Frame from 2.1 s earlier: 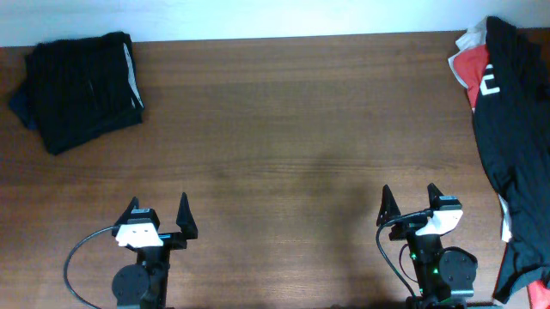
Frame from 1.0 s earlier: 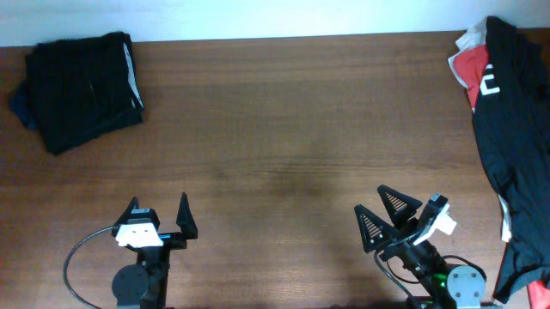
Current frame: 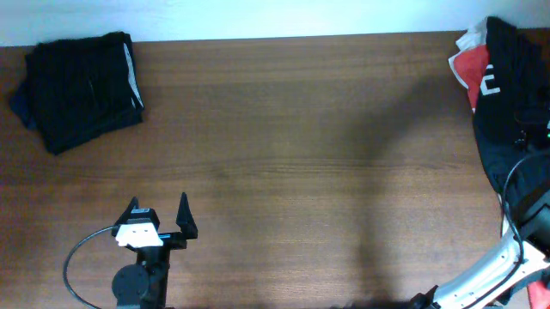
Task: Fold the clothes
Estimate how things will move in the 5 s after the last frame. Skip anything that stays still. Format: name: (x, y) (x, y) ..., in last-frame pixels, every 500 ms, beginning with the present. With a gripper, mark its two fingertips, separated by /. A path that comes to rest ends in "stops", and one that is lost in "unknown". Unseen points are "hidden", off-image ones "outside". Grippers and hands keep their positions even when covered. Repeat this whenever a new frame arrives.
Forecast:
dark green Nike T-shirt: (522, 150) (522, 150) (468, 116) (245, 142) (248, 142) (274, 148) (320, 156) stops
robot's left gripper: (137, 198)/(182, 194) (137, 198)/(182, 194) (137, 198)/(182, 194) (137, 198)/(182, 194) (137, 198)/(182, 194) (137, 198)/(182, 194) (137, 198)/(182, 194) (154, 194)/(197, 196) (192, 149)/(229, 161) (246, 126)/(285, 134) (255, 144)/(288, 158)
robot's right gripper: (520, 144)/outside (529, 147)/(539, 149) (443, 39)/(443, 39) (269, 149)/(306, 134) (318, 157)/(339, 158) (427, 154)/(427, 155) (484, 152)/(518, 189) (372, 133)/(413, 150) stops

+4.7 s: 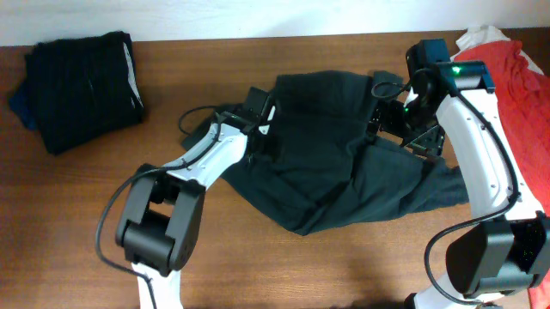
dark green Nike T-shirt: (320, 156) (320, 156) (307, 157) (297, 157) (297, 157) (308, 156) (301, 147) (303, 142) (296, 176) (285, 199) (278, 196)
robot's left gripper: (245, 143)/(280, 151) (259, 146)/(280, 155) (264, 149)/(264, 149) (154, 156)/(154, 156) (159, 161)/(159, 161) (157, 159)/(157, 159) (91, 146)/(91, 146) outside (145, 144)/(145, 144) (174, 135)/(205, 133) (186, 130)/(203, 133)
robot's right gripper: (372, 134)/(413, 151) (372, 134)/(413, 151) (372, 134)/(413, 151) (372, 134)/(413, 151) (325, 151)/(351, 156) (361, 149)/(361, 149) (475, 109)/(475, 109) (543, 23)/(543, 23) (463, 155)/(463, 155) (431, 160)/(476, 180) (430, 158)/(475, 179)

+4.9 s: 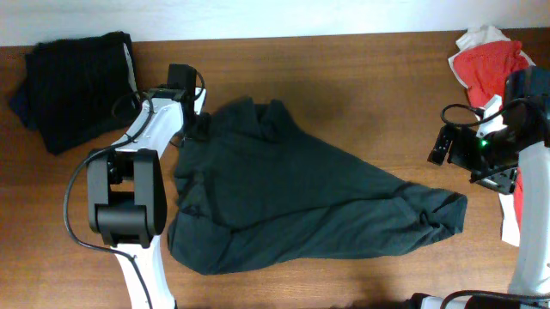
dark green Nike T-shirt: (285, 199) (231, 175) (214, 167) (215, 167) (217, 167) (218, 166) (251, 183) (268, 192) (268, 192) (265, 193) (260, 194)
robot's left gripper: (181, 130)/(207, 134) (95, 144)/(103, 141) (123, 151)/(166, 136) (134, 173)/(189, 164) (139, 176)/(192, 167) (139, 174)/(192, 165) (123, 177)/(177, 167) (160, 223)/(204, 211) (157, 241)/(191, 225) (123, 219)/(127, 217) (179, 170)/(179, 170)
robot's right gripper: (430, 158)/(475, 179) (420, 152)/(465, 170) (314, 136)/(351, 135) (308, 146)/(340, 142) (290, 143)/(321, 137) (331, 140)/(331, 140) (405, 224)/(407, 224) (378, 199)/(422, 216) (376, 203)/(420, 220) (376, 201)/(419, 218) (367, 193)/(367, 193)

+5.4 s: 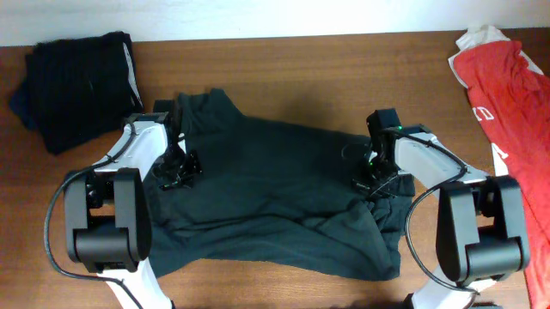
dark green Nike T-shirt: (260, 194) (256, 170) (246, 161) (235, 152) (236, 156) (251, 167) (251, 167) (253, 163) (253, 163) (255, 164) (257, 166)
robot's left gripper: (192, 186)/(192, 186) (196, 131)/(196, 131) (143, 125)/(177, 104) (152, 140)/(188, 121) (144, 146)/(183, 128) (111, 154)/(160, 132) (136, 153)/(183, 136) (135, 150)/(182, 135) (143, 208)/(192, 194) (157, 212)/(203, 199) (153, 211)/(200, 198)
robot's right gripper: (363, 192)/(363, 193) (350, 144)/(351, 145) (329, 139)/(361, 141) (342, 176)/(342, 176) (387, 196)/(388, 196) (393, 217)/(434, 239) (365, 155)/(381, 159) (414, 151)/(436, 158) (383, 193)/(407, 201) (400, 209)/(400, 209) (419, 234)/(420, 234)

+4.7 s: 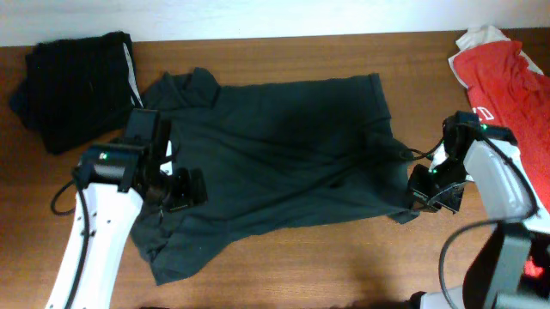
dark green Nike T-shirt: (255, 164) (258, 168) (258, 171) (253, 173) (249, 174) (252, 174) stops
robot's left gripper: (155, 210)/(202, 197) (155, 213)/(202, 200) (183, 193)/(183, 193) (154, 200)/(154, 200) (149, 185)/(157, 180) (149, 185)/(158, 180) (115, 211)/(159, 185) (135, 271)/(173, 238) (121, 282)/(143, 241) (140, 269)/(140, 269) (125, 241)/(129, 236)
robot's right gripper: (413, 208)/(413, 208) (389, 221)/(425, 245) (379, 184)/(384, 186) (401, 188)/(402, 188) (368, 155)/(389, 158) (404, 158)/(412, 161) (362, 146)/(409, 152) (330, 156)/(377, 156) (334, 159)/(380, 158) (340, 159)/(387, 161) (349, 169)/(398, 173)

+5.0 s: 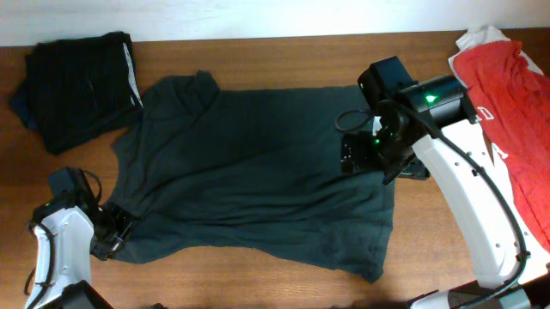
dark green Nike T-shirt: (253, 172) (254, 171) (255, 171) (255, 170) (251, 162) (248, 152) (251, 149) (256, 154) (265, 163) (266, 169) (265, 185)
robot's left gripper: (125, 241)/(129, 236) (135, 227)/(135, 227) (145, 211)/(145, 211) (146, 219)/(146, 219) (131, 189)/(131, 189) (135, 131)/(135, 131) (150, 180)/(151, 179) (137, 213)/(137, 213) (108, 181)/(120, 174) (198, 186)/(198, 186) (182, 226)/(182, 226)
robot's right gripper: (349, 169)/(398, 173) (379, 184)/(426, 197) (357, 246)/(392, 271) (383, 255)/(383, 256) (393, 207)/(393, 208) (388, 167)/(388, 167) (374, 173)/(375, 173) (369, 200)/(369, 200) (396, 182)/(428, 193) (356, 194)/(356, 194) (366, 239)/(367, 239)

